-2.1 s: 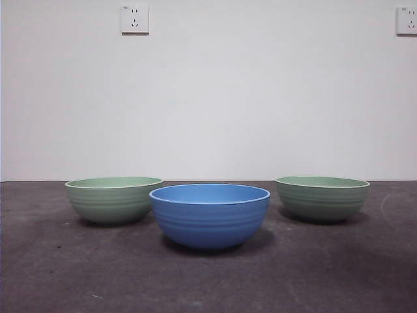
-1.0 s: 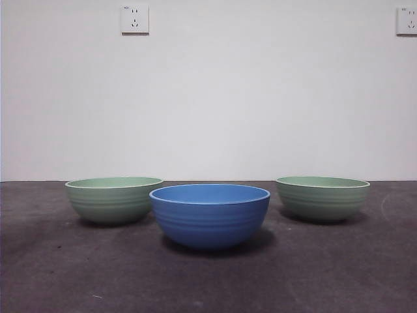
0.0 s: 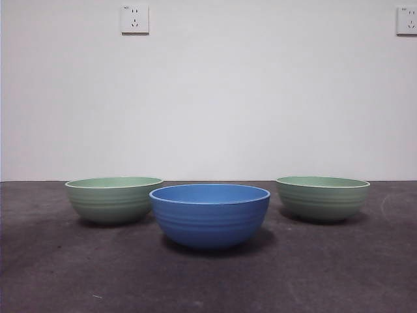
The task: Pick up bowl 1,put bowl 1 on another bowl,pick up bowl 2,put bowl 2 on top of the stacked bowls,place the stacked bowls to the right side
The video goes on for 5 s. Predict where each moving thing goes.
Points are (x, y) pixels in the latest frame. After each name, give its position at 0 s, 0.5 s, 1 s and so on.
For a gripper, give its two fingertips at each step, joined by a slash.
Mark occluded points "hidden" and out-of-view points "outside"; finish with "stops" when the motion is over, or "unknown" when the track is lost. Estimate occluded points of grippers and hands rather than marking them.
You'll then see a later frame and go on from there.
green bowl: (323, 198) (323, 198) (323, 198) (323, 198) (322, 195) (302, 170) (236, 133) (212, 191) (208, 203) stops
left gripper: outside outside outside outside outside outside outside outside outside (16, 146)/(70, 126) (54, 192)/(97, 185)
right gripper: outside (401, 7)/(416, 31) (356, 79)/(416, 103) (342, 150)/(390, 168) (348, 185)/(369, 193) (340, 163)/(351, 166) (276, 122)/(292, 126) (255, 177)/(270, 177) (239, 162)/(267, 168) outside outside

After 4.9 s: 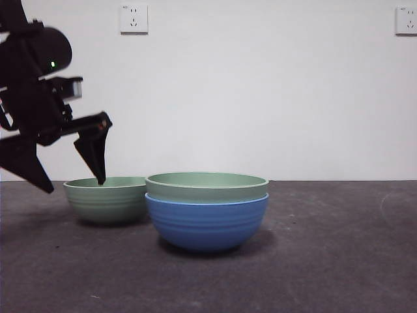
green bowl: (208, 203) (208, 203) (208, 203) (208, 203) (208, 203) (208, 203) (208, 203) (208, 203) (204, 200) (249, 152) (309, 164)
green bowl: (114, 200) (114, 200) (116, 161) (176, 96) (206, 170) (209, 188) (209, 188) (209, 188) (205, 184) (250, 138) (309, 151)
blue bowl: (208, 218) (208, 218) (208, 218) (208, 218) (208, 218) (208, 218) (208, 218) (208, 218) (204, 218) (248, 167) (309, 177)
left gripper: (51, 192)/(102, 184) (66, 192)/(81, 189) (70, 152)/(82, 152) (123, 88)/(138, 86) (156, 151)/(169, 155) (159, 148)/(185, 145) (143, 37)/(170, 23) outside outside outside outside
right gripper: outside outside outside outside outside outside (285, 29)/(341, 58) (240, 166)/(300, 195) (243, 191)/(267, 206) (284, 145)/(303, 156) (341, 158)/(358, 166)

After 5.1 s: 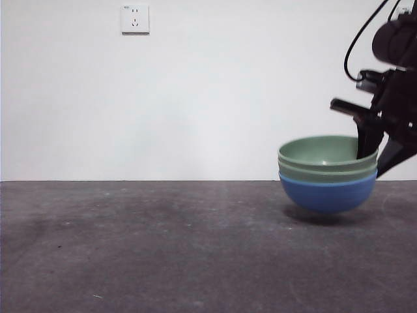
green bowl: (328, 175) (330, 186) stops
green bowl: (328, 162) (330, 174) (332, 177) stops
blue bowl: (328, 188) (330, 198) stops
right gripper: (358, 170)/(376, 177) (360, 183)/(378, 191) (368, 157)/(395, 172) (375, 117)/(405, 126) outside outside outside outside outside outside outside

